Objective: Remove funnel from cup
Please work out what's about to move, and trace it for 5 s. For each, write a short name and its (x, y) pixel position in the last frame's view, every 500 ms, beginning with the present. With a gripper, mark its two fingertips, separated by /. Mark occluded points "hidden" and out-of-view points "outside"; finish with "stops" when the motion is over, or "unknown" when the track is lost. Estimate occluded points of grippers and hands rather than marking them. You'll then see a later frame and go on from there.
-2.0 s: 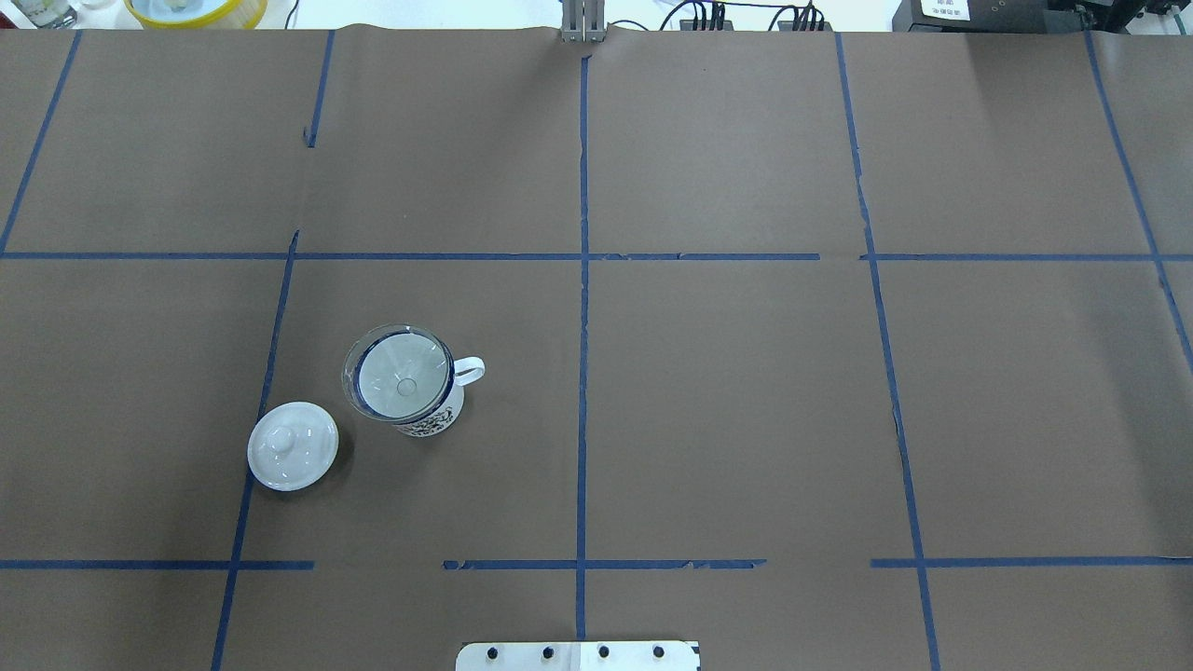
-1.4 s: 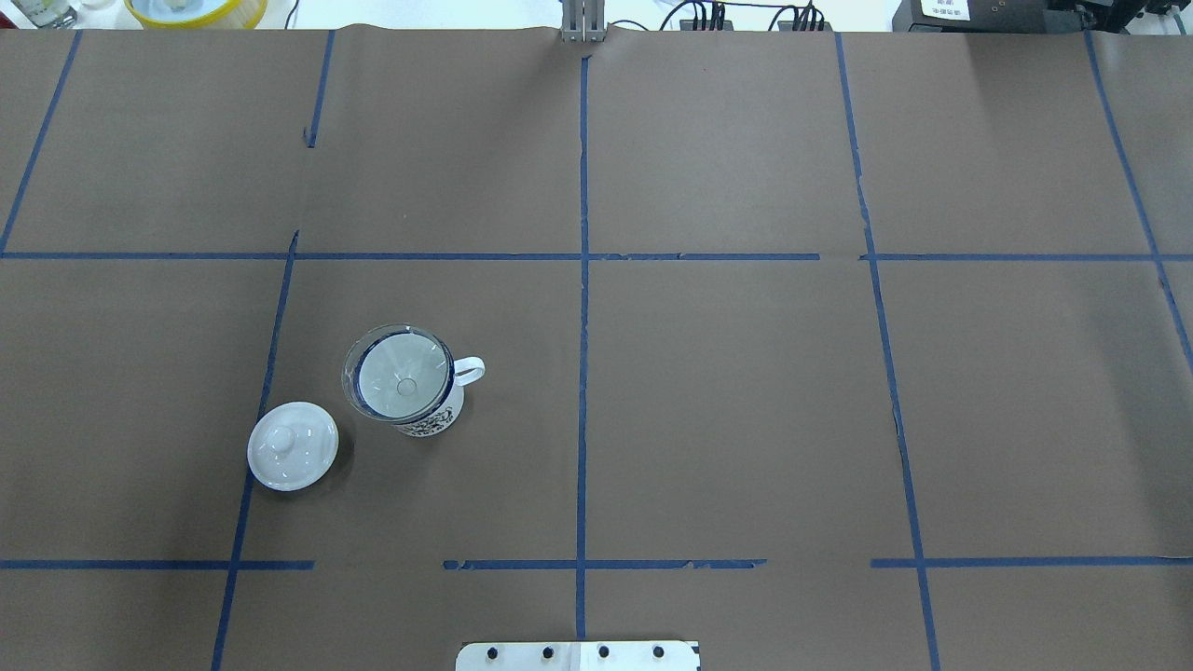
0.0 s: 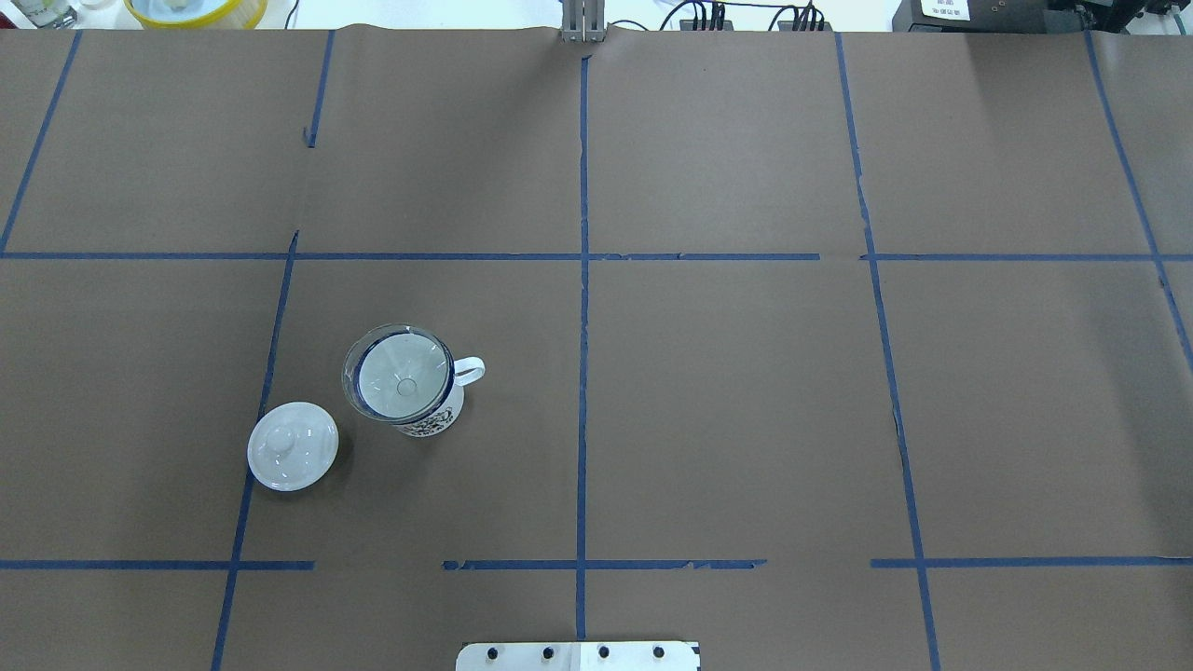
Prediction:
clear glass funnel: (399, 375) (399, 375) (399, 375) (399, 375) (399, 374) (395, 371) (361, 317) (339, 207) (350, 131) (354, 114) (361, 131)
robot's left gripper: outside (124, 159)/(195, 152) (347, 278)/(425, 266) (407, 347)/(481, 339) (418, 363)/(470, 358) (440, 361)/(443, 360) (412, 304)/(415, 304) (385, 172)/(388, 171) (378, 62)/(380, 59) (357, 74)/(359, 72) (365, 92)/(366, 88)

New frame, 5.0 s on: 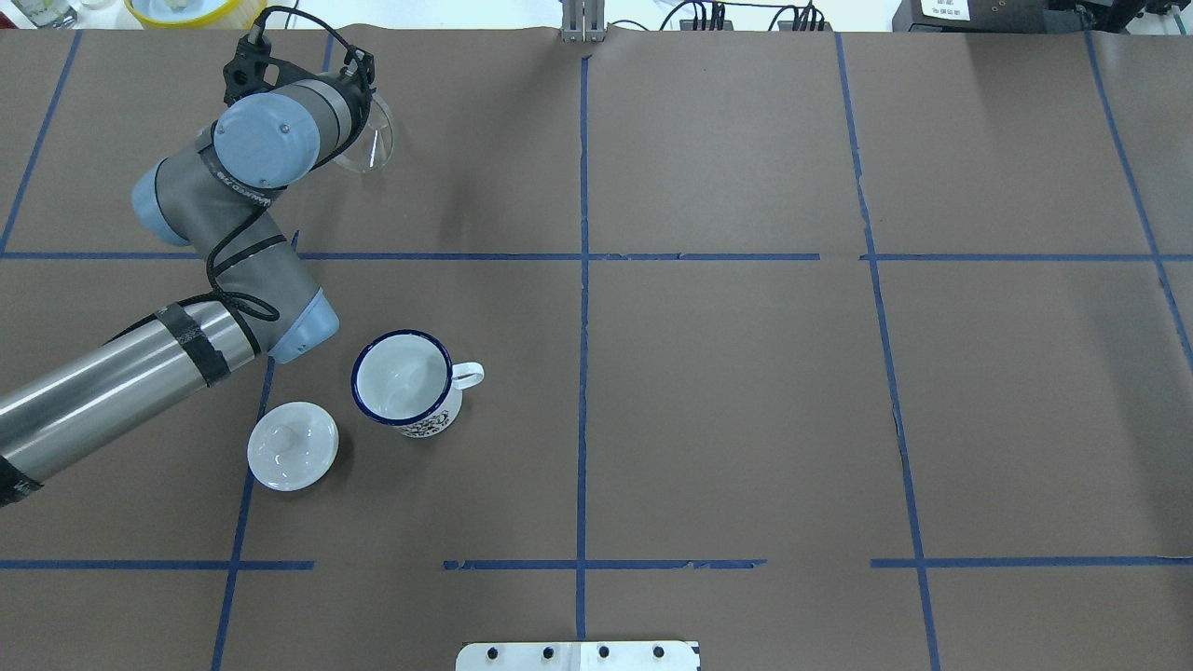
robot's left gripper: (365, 94)/(366, 89) (354, 110)/(378, 63) (314, 118)/(366, 70) (205, 191)/(284, 159) (192, 357)/(284, 344) (240, 416)/(323, 412) (232, 437)/(305, 436) (237, 446)/(309, 446) (247, 443)/(319, 443) (260, 441)/(323, 440) (268, 439)/(305, 438)

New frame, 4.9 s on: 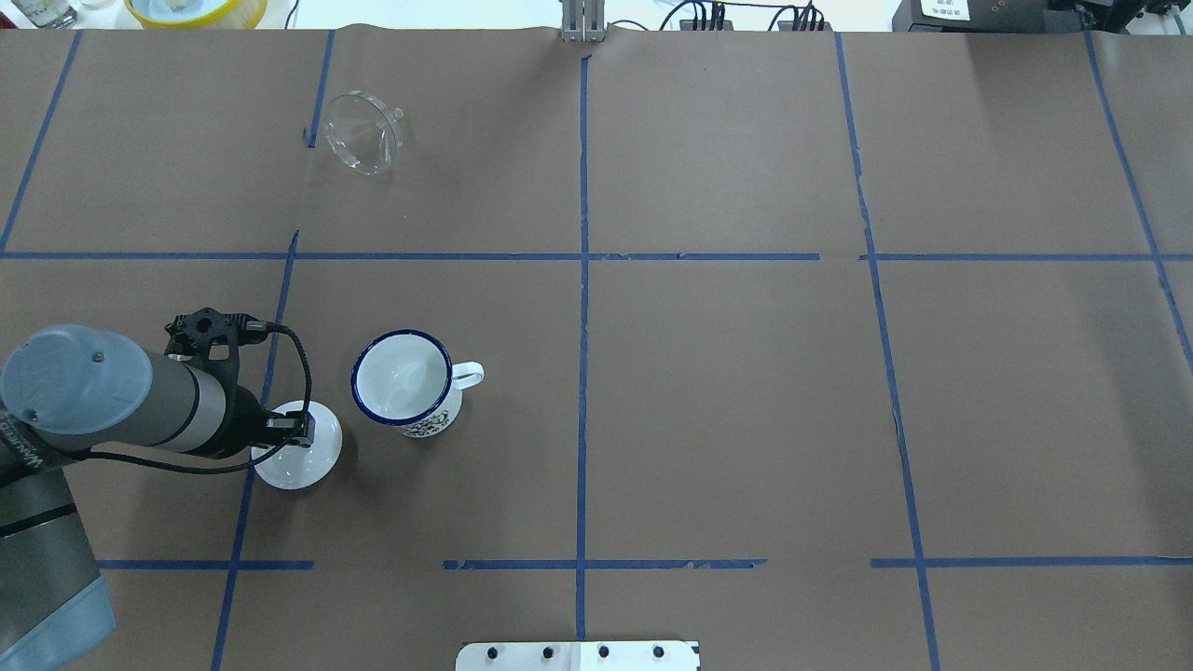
white round lid: (296, 444) (281, 430) (265, 416) (249, 402) (307, 373) (360, 352) (377, 361) (394, 369) (401, 377) stops
robot's left gripper: (268, 439)/(307, 439) (273, 437)/(302, 436) (268, 423)/(296, 422) (227, 398)/(258, 396) (234, 359)/(270, 355) (349, 337)/(384, 330) (378, 342)/(411, 336) (373, 352)/(404, 346) (381, 373)/(412, 367) stops

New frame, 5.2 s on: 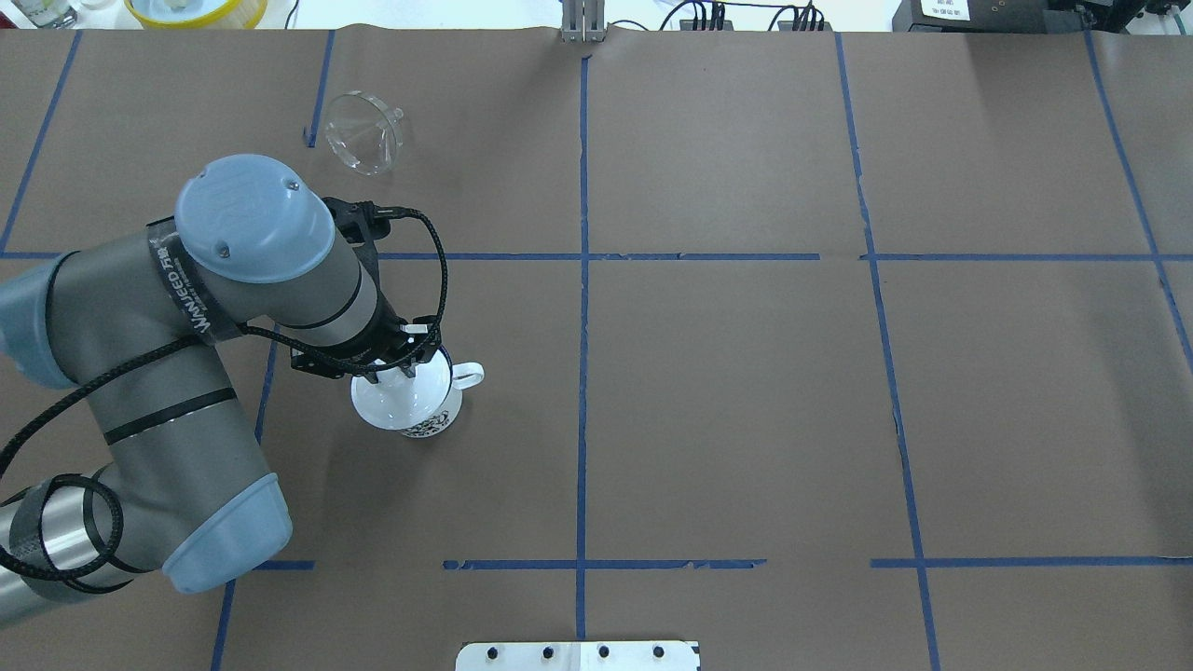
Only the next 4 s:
robot's left gripper: (377, 375)/(408, 370) (369, 373)/(400, 369) (362, 364)/(400, 358) (331, 349)/(413, 334) (274, 264)/(361, 255) (30, 146)/(121, 160) outside outside outside

